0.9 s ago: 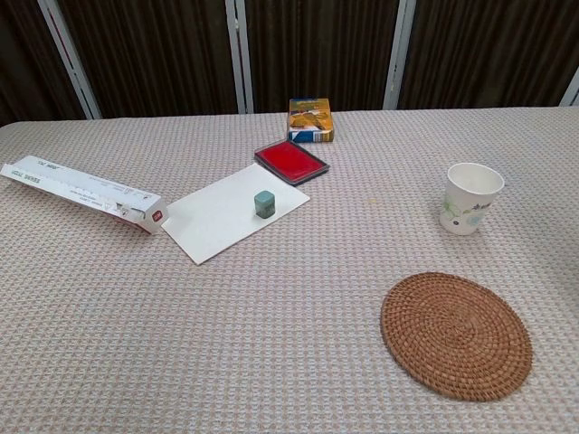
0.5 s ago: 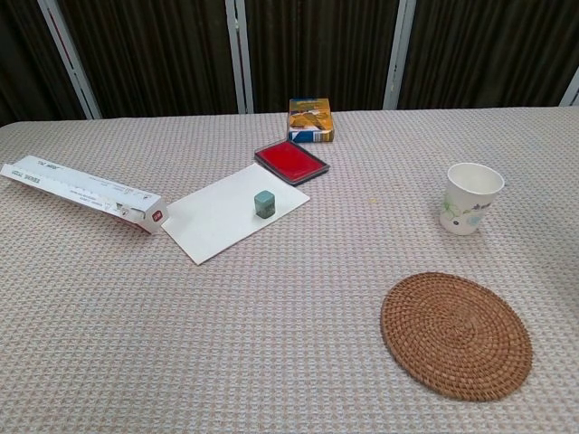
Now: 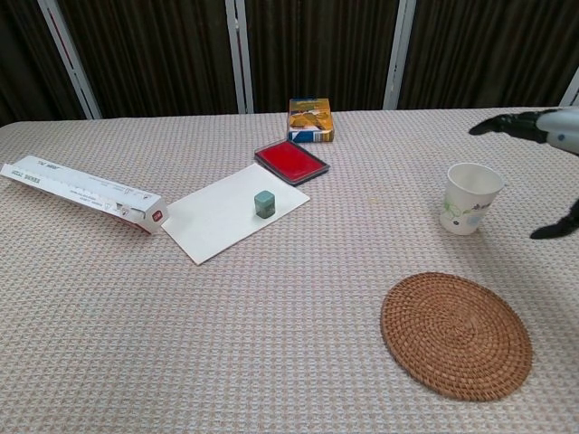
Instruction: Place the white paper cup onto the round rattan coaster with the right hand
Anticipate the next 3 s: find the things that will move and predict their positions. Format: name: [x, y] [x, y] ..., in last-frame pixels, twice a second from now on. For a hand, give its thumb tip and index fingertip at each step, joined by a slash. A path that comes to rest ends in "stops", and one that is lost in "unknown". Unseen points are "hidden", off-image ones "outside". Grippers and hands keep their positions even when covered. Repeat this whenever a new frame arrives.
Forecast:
white paper cup: [470, 198] [470, 198] [467, 195] [464, 196] [465, 229] [471, 293] [475, 297]
right hand: [531, 236]/[470, 132] [478, 211]/[433, 134] [473, 204]/[438, 149] [471, 203]/[437, 161] [480, 241]/[425, 188] [492, 311]/[424, 246] [518, 334]/[418, 221]

